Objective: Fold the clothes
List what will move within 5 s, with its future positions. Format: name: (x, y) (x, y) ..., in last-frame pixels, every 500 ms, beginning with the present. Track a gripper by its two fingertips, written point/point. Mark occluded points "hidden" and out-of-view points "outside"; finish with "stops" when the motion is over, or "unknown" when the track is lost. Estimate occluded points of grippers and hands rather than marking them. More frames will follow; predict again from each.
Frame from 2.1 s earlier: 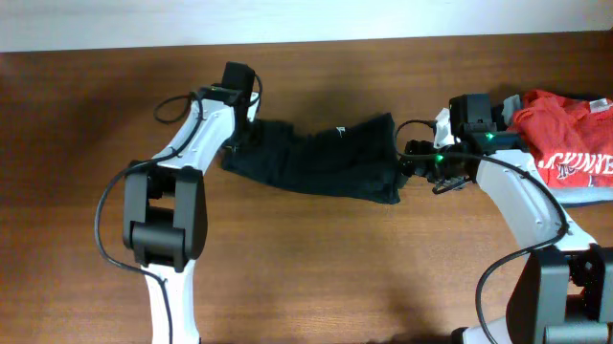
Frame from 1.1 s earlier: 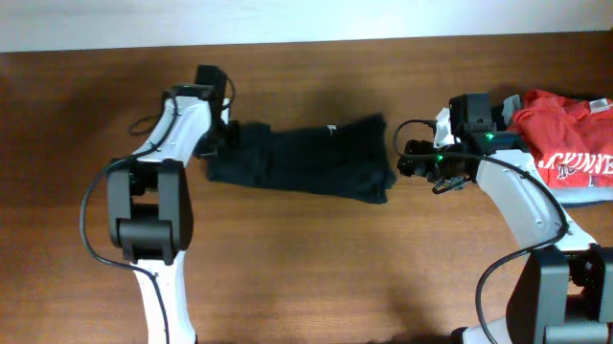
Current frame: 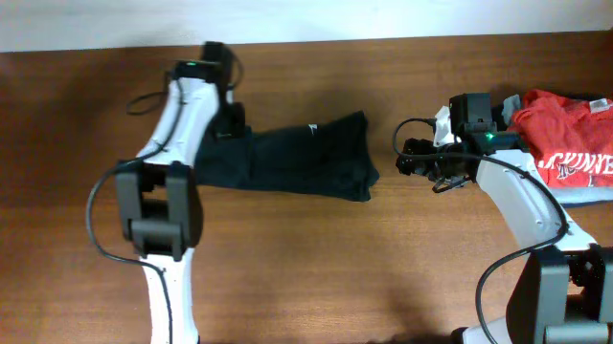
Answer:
robot's left gripper: (214, 138)/(241, 136) (235, 137)/(257, 142) (231, 140)/(252, 145) (242, 152)/(250, 153) (241, 155)/(250, 156) (245, 159)/(246, 159) (243, 145)/(243, 145) (253, 135)/(253, 135) (279, 143)/(279, 143) (288, 153)/(292, 154) (254, 142)/(288, 152)

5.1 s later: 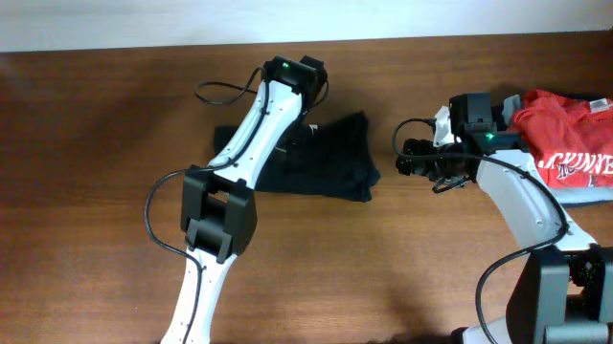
robot's left gripper: (251, 146)/(283, 157) (250, 156)/(278, 162) (250, 137)/(286, 139) (237, 122)/(275, 121) (232, 112)/(236, 112) (241, 160)/(241, 160) (253, 171)/(253, 171) stops
robot's right gripper: (398, 163)/(432, 172) (397, 163)/(432, 172) (396, 159)/(434, 168) (389, 159)/(428, 165) (366, 165)/(399, 171) (361, 164)/(394, 170) (362, 165)/(394, 174) (360, 166)/(391, 177) (356, 164)/(384, 178) (335, 151)/(357, 167) (334, 146)/(353, 160)

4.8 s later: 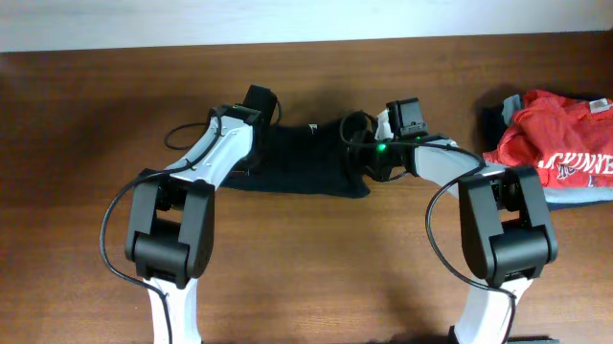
robot's left gripper: (253, 171)/(253, 171) (254, 171)/(254, 171) (254, 171)/(254, 171) (254, 170)/(254, 170) (221, 118)/(251, 116) (190, 94)/(223, 92) (191, 91)/(222, 89) (191, 91)/(222, 89) (191, 91)/(222, 89) (191, 89)/(222, 87) (190, 85)/(224, 83)
robot's right gripper: (338, 153)/(352, 164) (338, 139)/(360, 153) (343, 136)/(368, 145) (346, 146)/(347, 147) (380, 159)/(380, 159) (379, 144)/(380, 144) (304, 145)/(304, 145) (275, 133)/(276, 133) (241, 154)/(263, 148) (299, 136)/(331, 133) (303, 160)/(322, 158)

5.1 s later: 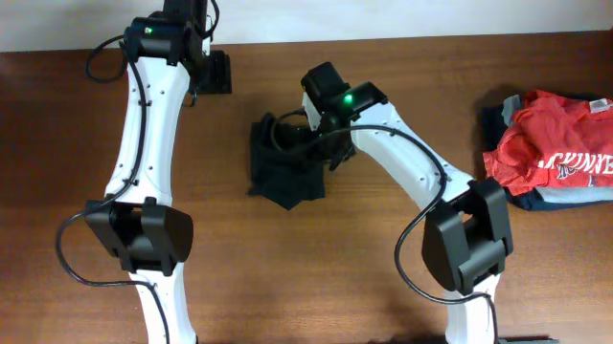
dark garment with small white logo: (286, 162) (286, 162) (286, 162) (285, 162) (280, 169) (279, 170) (279, 170) (268, 171) (258, 169) (288, 151) (339, 123)
robot's left gripper: (190, 85)/(224, 83) (190, 86)/(224, 83) (190, 86)/(224, 83) (190, 84)/(224, 82) (189, 84)/(223, 82) (191, 95)/(224, 93) (200, 117)/(230, 115) (195, 114)/(225, 113) stops
robot's right gripper: (300, 162)/(319, 159) (309, 167)/(315, 166) (303, 144)/(303, 144) (264, 170)/(264, 170) (231, 207)/(260, 192) (272, 156)/(306, 150) (304, 163)/(333, 164) (293, 162)/(316, 165) (279, 180)/(280, 180) (309, 158)/(309, 158) (353, 106)/(353, 106)

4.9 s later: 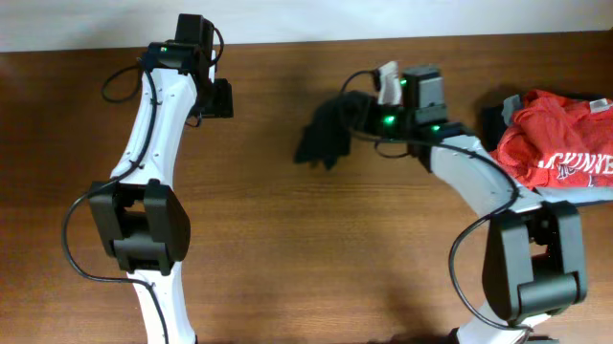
dark garment with small white logo: (332, 128) (376, 105) (464, 102) (551, 98) (570, 109) (572, 123) (575, 130) (576, 131) stops
robot's right gripper: (342, 112)/(343, 112) (382, 74)/(382, 74) (481, 45)/(481, 45) (595, 70)/(595, 70) outside (610, 119)/(611, 123) (611, 146)/outside outside outside outside outside

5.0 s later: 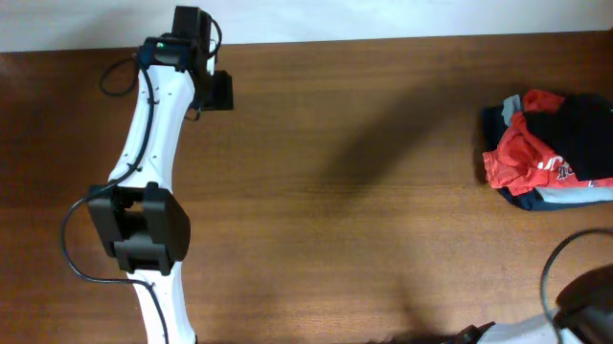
robot's left gripper: (195, 103)/(226, 101) (178, 62)/(228, 58) (165, 44)/(221, 40) (165, 44)/(221, 41) (165, 44)/(221, 41) (165, 44)/(221, 41) (166, 44)/(221, 41) (165, 44)/(221, 41) (165, 44)/(221, 41) (165, 44)/(221, 41) (137, 45)/(198, 41)
robot's right gripper: outside (603, 118)/outside (482, 177)/(539, 152) (482, 175)/(536, 153) (474, 158)/(525, 133) (425, 177)/(483, 141) (424, 207)/(475, 196) (431, 210)/(481, 205) stops

